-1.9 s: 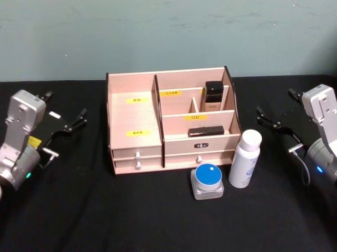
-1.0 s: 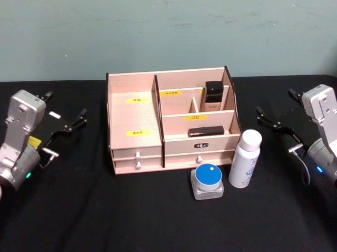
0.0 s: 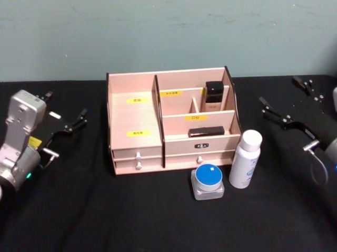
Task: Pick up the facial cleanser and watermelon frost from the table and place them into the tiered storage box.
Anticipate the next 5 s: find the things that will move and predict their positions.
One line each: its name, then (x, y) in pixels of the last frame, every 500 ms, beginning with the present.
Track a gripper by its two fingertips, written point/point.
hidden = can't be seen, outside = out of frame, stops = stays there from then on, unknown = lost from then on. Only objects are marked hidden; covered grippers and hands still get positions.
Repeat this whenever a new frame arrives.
white bottle: (245, 159) (245, 159) (245, 159) (245, 159) (245, 159) (245, 159) (245, 159) (245, 159) (246, 158) (242, 146) (217, 117)
robot's right gripper: (263, 100)/(295, 80) (260, 118)/(292, 92) (251, 159)/(279, 133) (246, 168)/(272, 145) (236, 162)/(262, 140) (230, 158)/(255, 136) (230, 157)/(254, 137) (234, 153)/(250, 140) (234, 152)/(250, 139) (229, 142)/(245, 126) (200, 111)/(217, 92)

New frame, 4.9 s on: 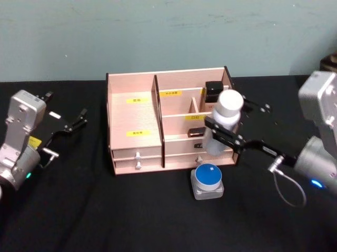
white bottle: (223, 122) (196, 95) (190, 86) (186, 83) (183, 89) (181, 94) (179, 95) (176, 96) (179, 96) (181, 97) (181, 97)
robot's right gripper: (207, 118)/(224, 99) (182, 91)/(199, 73) (177, 79)/(193, 63) (172, 76)/(188, 61) (171, 78)/(186, 63) (170, 89)/(185, 75) (172, 96)/(187, 83) (171, 100)/(187, 85) (170, 98)/(194, 76) (173, 100)/(198, 74) (191, 143)/(219, 115)

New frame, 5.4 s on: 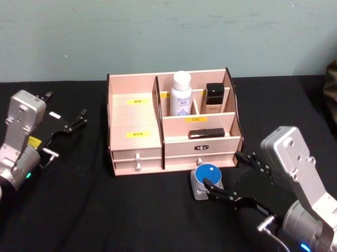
clear jar with blue lid: (207, 182) (207, 182) (207, 182) (207, 182) (207, 182) (207, 182) (207, 182) (207, 182) (192, 172) (172, 160) (154, 139)
robot's right gripper: (208, 181)/(238, 155) (205, 196)/(236, 174) (203, 196)/(234, 176) (201, 188)/(231, 170) (196, 186)/(226, 168) (196, 185)/(225, 166) (197, 184)/(224, 167) (200, 182)/(221, 169) (197, 178)/(217, 164) (168, 165)/(188, 146) (141, 140)/(162, 121)

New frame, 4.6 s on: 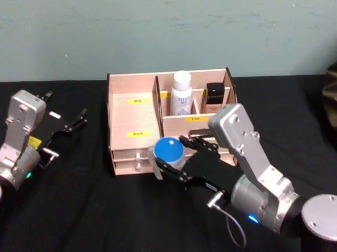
clear jar with blue lid: (168, 158) (150, 134) (142, 121) stops
robot's right gripper: (160, 160)/(181, 141) (138, 134)/(159, 116) (132, 119)/(153, 103) (133, 117)/(153, 103) (132, 117)/(152, 103) (132, 118)/(153, 103) (129, 120)/(157, 99) (143, 98)/(174, 73) (200, 71)/(238, 47) (246, 79)/(284, 62) (249, 100)/(283, 85)

